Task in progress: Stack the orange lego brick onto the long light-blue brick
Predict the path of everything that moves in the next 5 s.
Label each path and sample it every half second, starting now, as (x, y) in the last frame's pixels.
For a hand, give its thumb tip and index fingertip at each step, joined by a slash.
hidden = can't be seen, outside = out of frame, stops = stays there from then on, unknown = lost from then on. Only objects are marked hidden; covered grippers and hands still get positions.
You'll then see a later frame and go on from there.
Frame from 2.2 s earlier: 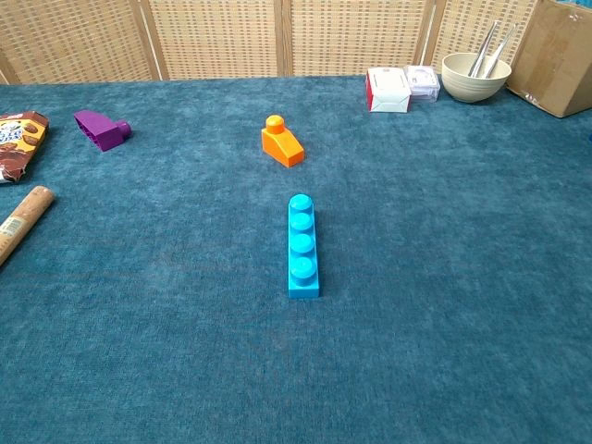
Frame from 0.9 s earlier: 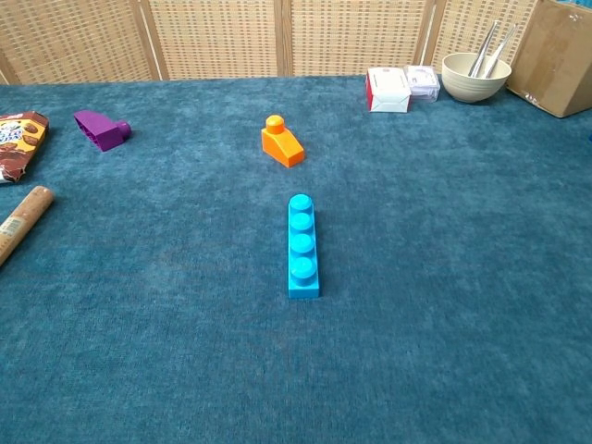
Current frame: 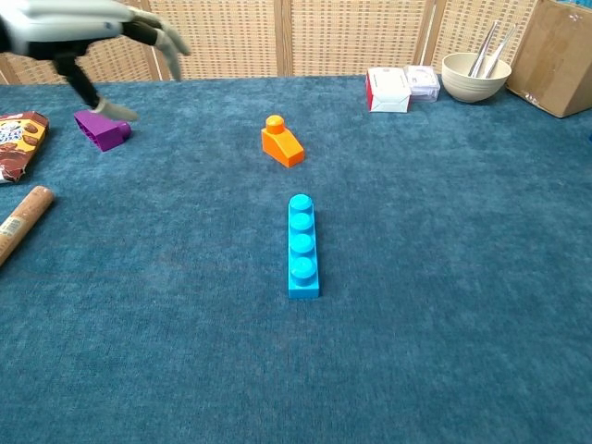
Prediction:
orange lego brick: (282, 142) (282, 142) (282, 142) (282, 142) (282, 142) (282, 142) (276, 140) (279, 126) (269, 143) (275, 172) (293, 183)
five-fingered robot hand: (135, 117)/(178, 79) (202, 125)/(243, 93) (240, 130)/(279, 102) (262, 136)/(298, 110) (265, 148)/(299, 121) (266, 150)/(290, 130) (265, 148)/(280, 128) (267, 134)/(284, 116) (253, 152)/(278, 133) (258, 178)/(286, 161) (277, 188)/(305, 173)

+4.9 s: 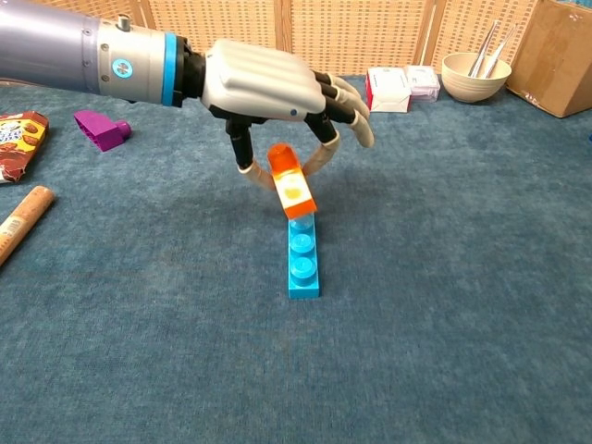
orange lego brick: (291, 181) (301, 188) (303, 195) (304, 197) (307, 195) (309, 196) (308, 203) stops
long light-blue brick: (302, 247) (302, 247) (306, 250) (307, 251) stops
five-fingered robot hand: (276, 187)/(303, 172) (285, 191)/(313, 179) (290, 201)/(317, 190) (290, 202)/(317, 191) (292, 201)/(320, 190) (294, 201)/(322, 191) (293, 206)/(321, 197) (293, 209)/(320, 200) (292, 211)/(320, 202) (290, 208)/(344, 196) (290, 194)/(382, 165)

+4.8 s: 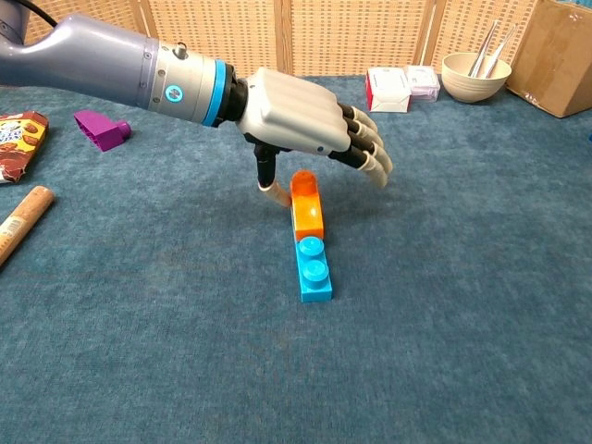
five-fingered robot hand: (290, 203)/(383, 185) (290, 180)/(380, 135) (314, 167)/(379, 116) (345, 178)/(384, 134) (351, 192)/(382, 155) (348, 210)/(379, 169) (350, 221)/(379, 177) (348, 226)/(377, 181) (346, 232)/(376, 187) (329, 158)/(363, 114) (178, 78)/(218, 36)

